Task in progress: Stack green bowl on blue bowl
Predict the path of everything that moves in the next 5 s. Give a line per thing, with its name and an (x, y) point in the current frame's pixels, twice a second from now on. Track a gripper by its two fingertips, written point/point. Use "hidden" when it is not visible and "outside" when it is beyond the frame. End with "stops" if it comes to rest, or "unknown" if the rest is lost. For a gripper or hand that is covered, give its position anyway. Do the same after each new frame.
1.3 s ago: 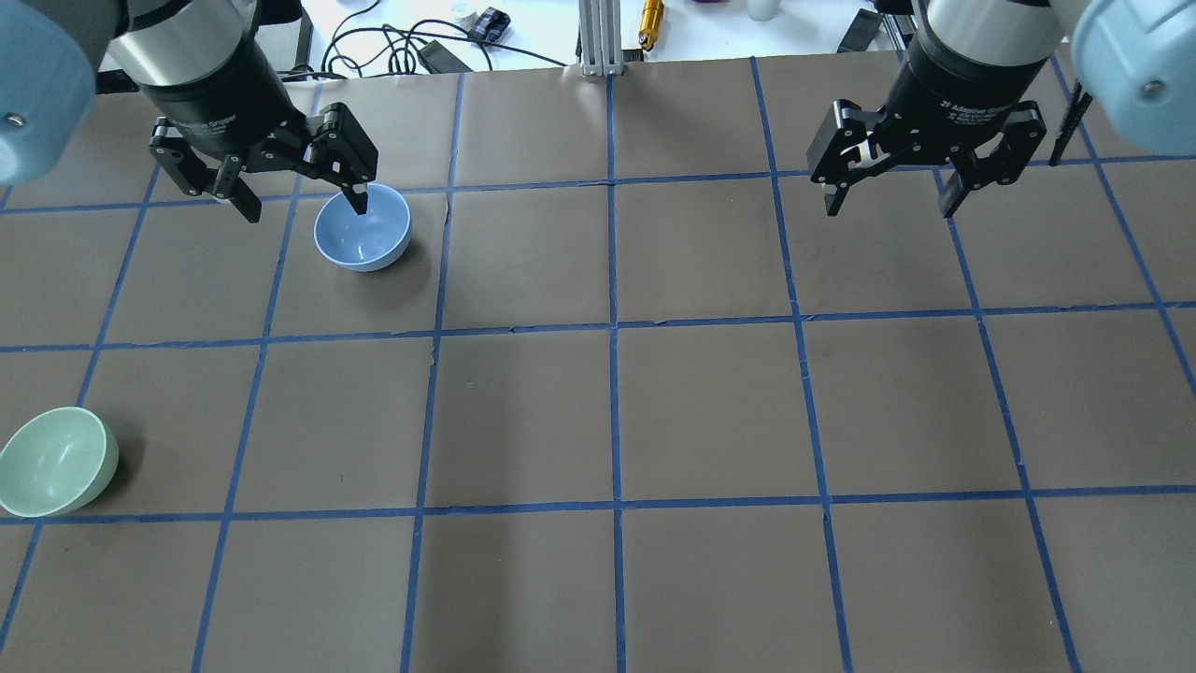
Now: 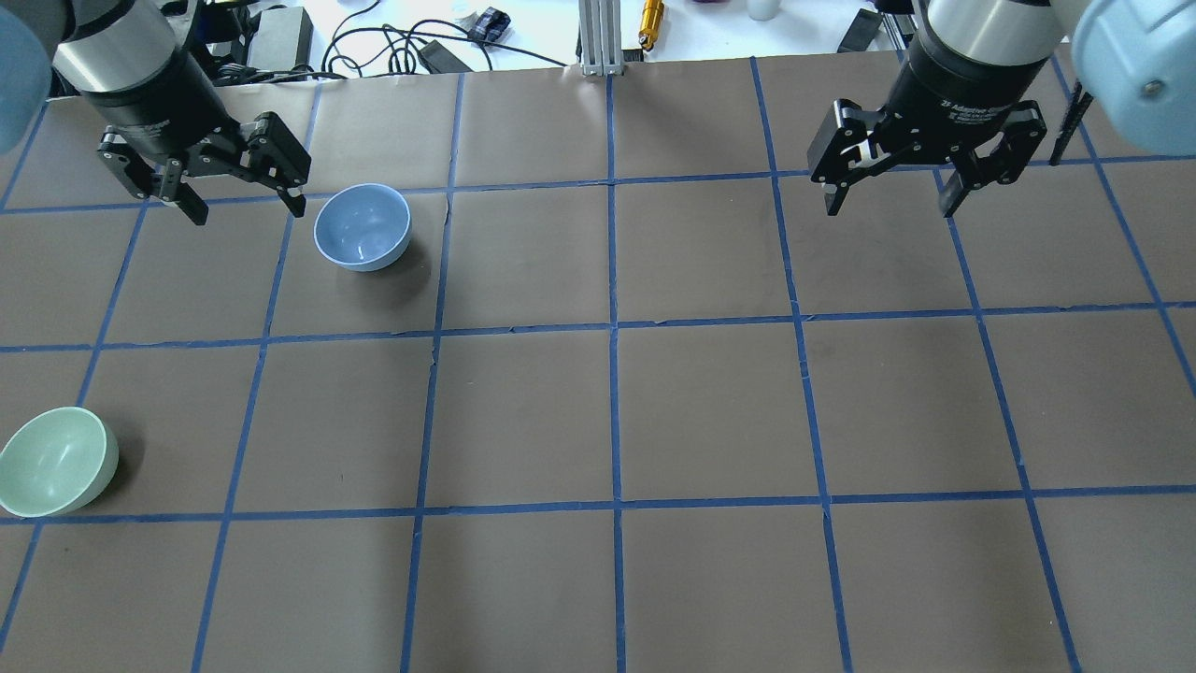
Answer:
green bowl: (56, 462) (56, 462) (56, 462) (56, 462) (56, 462) (55, 463) (52, 465) (49, 467) (76, 356) (187, 276) (295, 231)
robot's left gripper: (210, 220)/(299, 213) (142, 260)/(219, 256) outside/(70, 331) outside outside/(1, 486) outside/(27, 483) (1, 480)/(20, 481) (2, 462)/(6, 462) (35, 340)/(39, 340) (181, 264)/(184, 264) (252, 234)/(256, 234)

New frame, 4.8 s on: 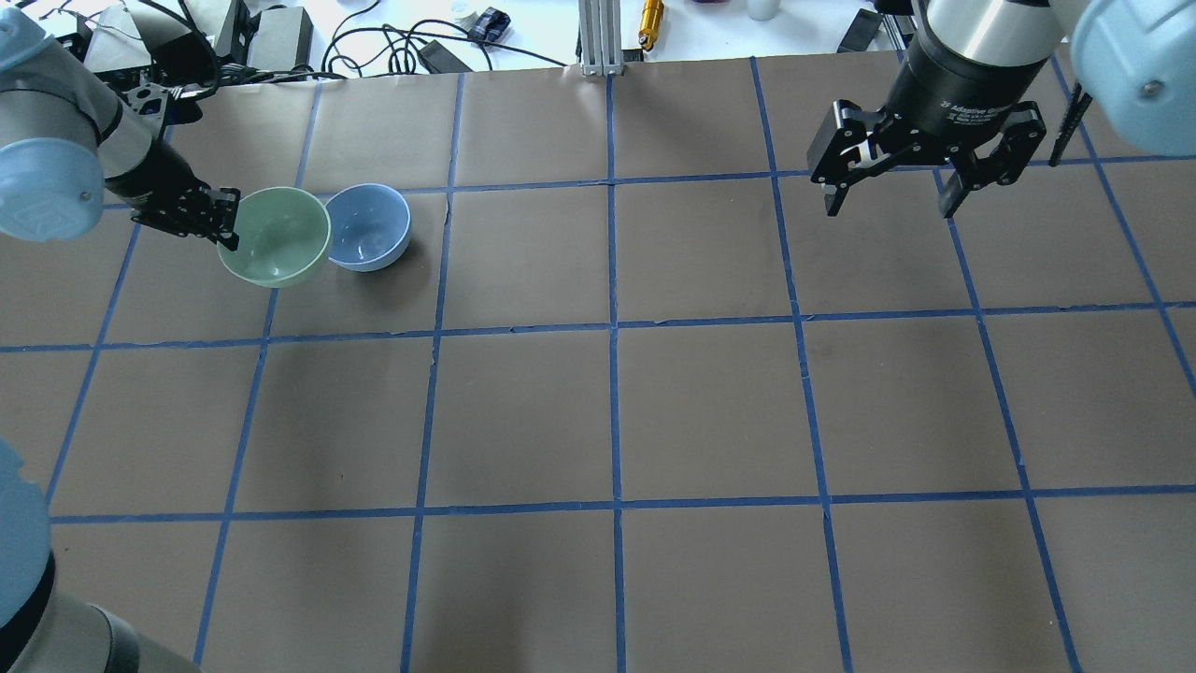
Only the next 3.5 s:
green bowl: (275, 237) (321, 223) (345, 217) (356, 225) stops
robot's left gripper: (231, 246)/(234, 245) (287, 230)/(290, 229) (303, 230)/(308, 229) (288, 233)/(323, 227) (284, 217)/(347, 208) (302, 229)/(381, 215) (281, 230)/(373, 215) (269, 225)/(364, 208)

